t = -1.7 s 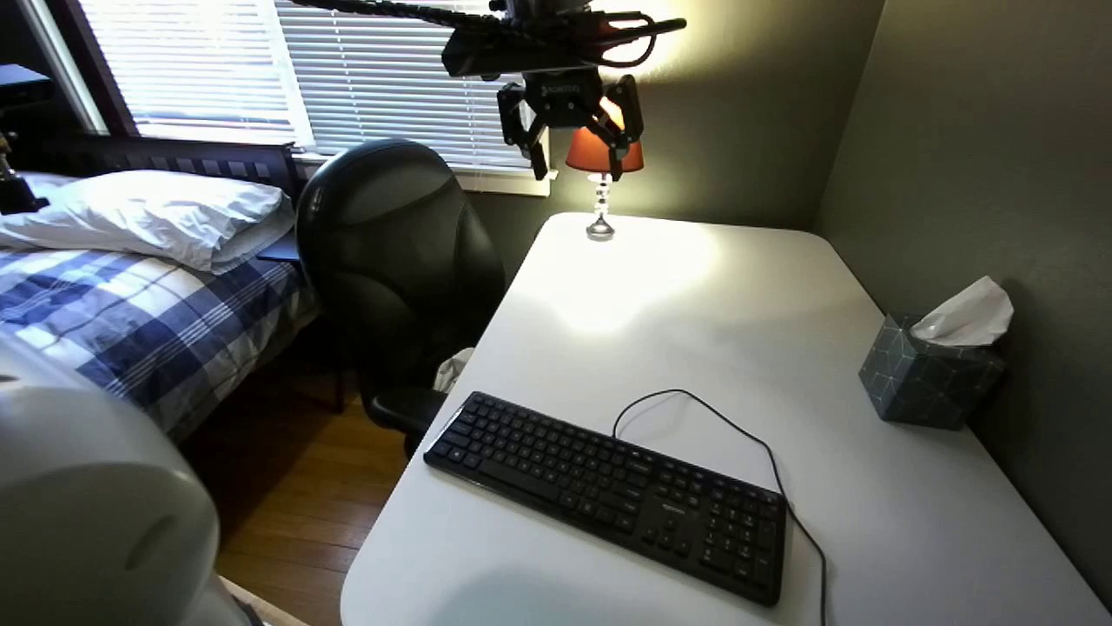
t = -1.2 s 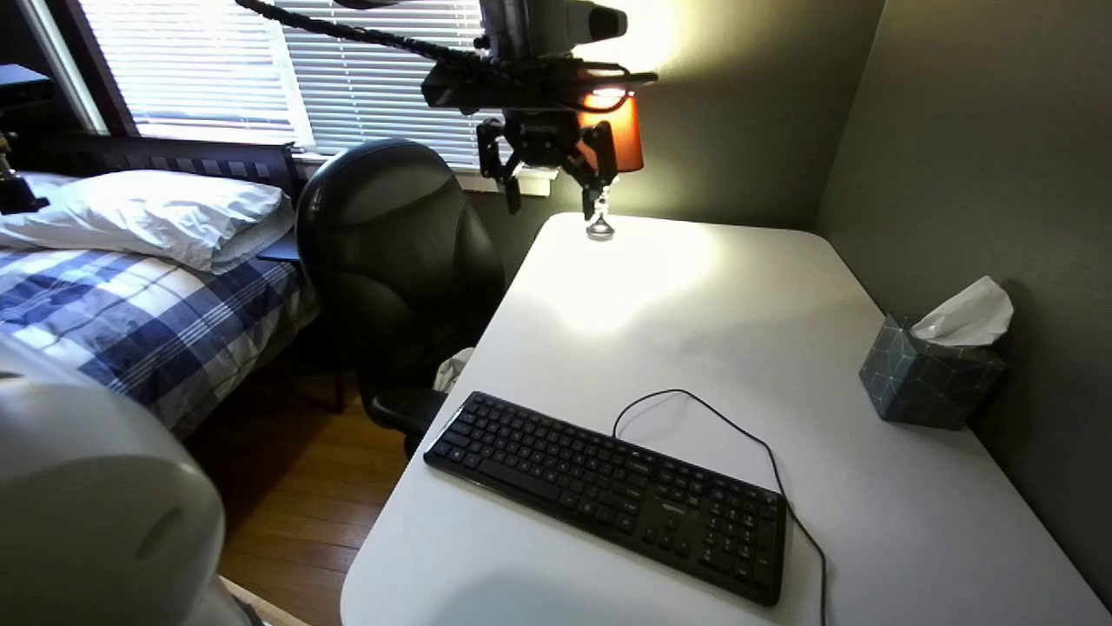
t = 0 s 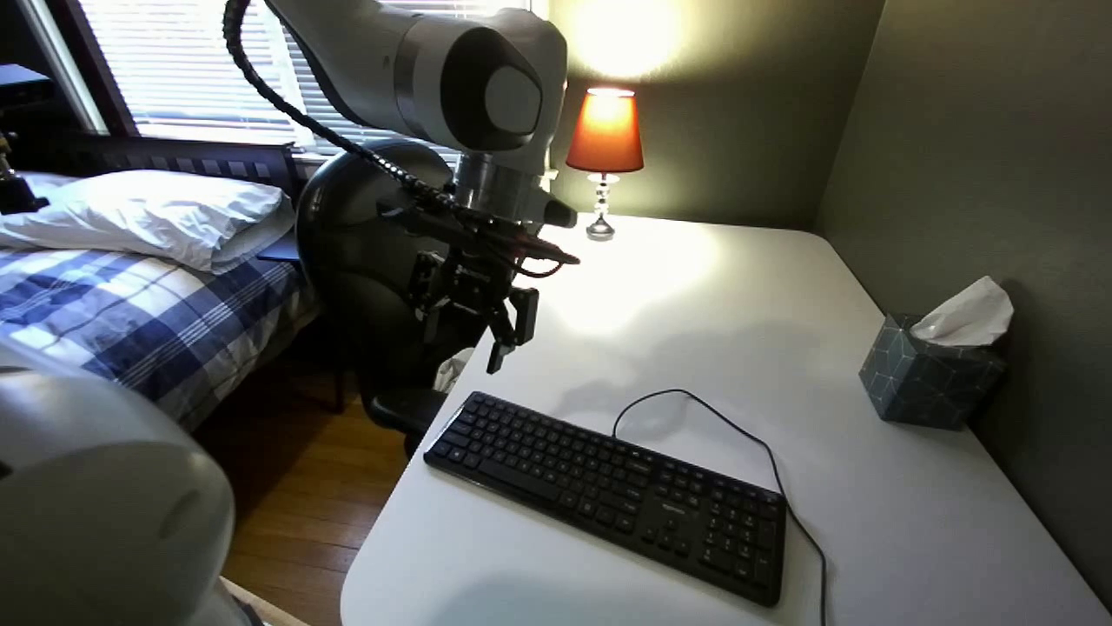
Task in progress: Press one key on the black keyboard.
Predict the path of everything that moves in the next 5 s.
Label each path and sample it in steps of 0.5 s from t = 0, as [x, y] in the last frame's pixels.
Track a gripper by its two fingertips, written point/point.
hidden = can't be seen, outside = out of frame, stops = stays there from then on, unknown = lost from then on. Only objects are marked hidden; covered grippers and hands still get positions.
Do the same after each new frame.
gripper: [493, 371]/[430, 345] [492, 376]/[429, 349] [475, 402]/[415, 373] [458, 422]/[425, 404] [457, 420]/[456, 420] [466, 425]/[466, 424] [469, 425]/[468, 424] stops

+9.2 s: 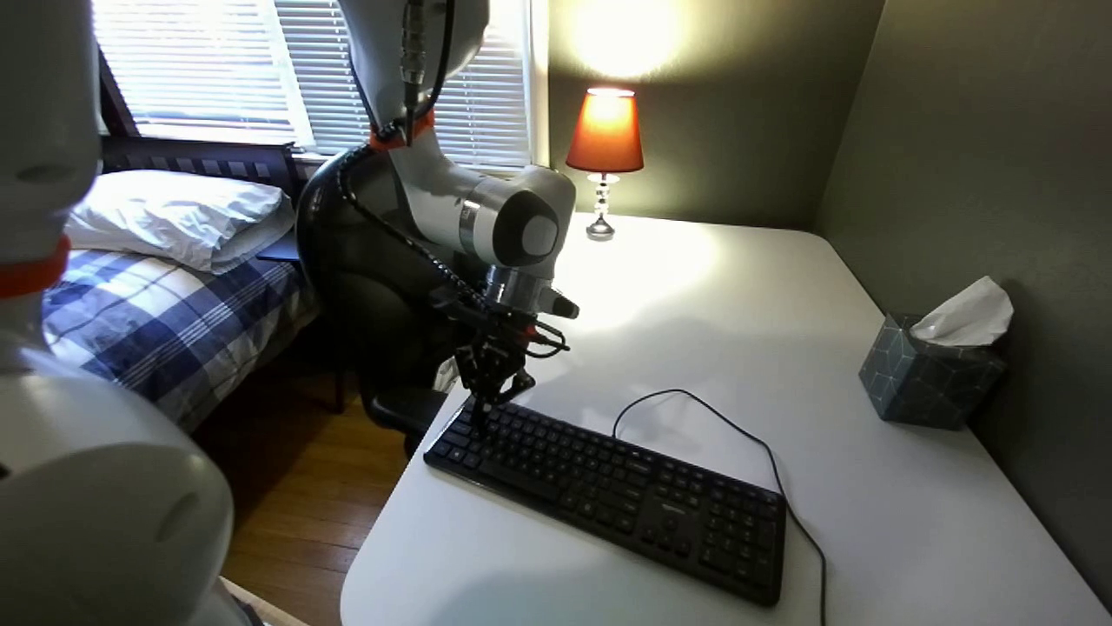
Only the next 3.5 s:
gripper: [479, 424]/[479, 424] [481, 422]/[481, 421] [482, 421]/[481, 421] [482, 422]/[481, 421] [481, 422]/[481, 421] [479, 413]/[477, 412] [496, 405]/[465, 390] [508, 395]/[458, 371]

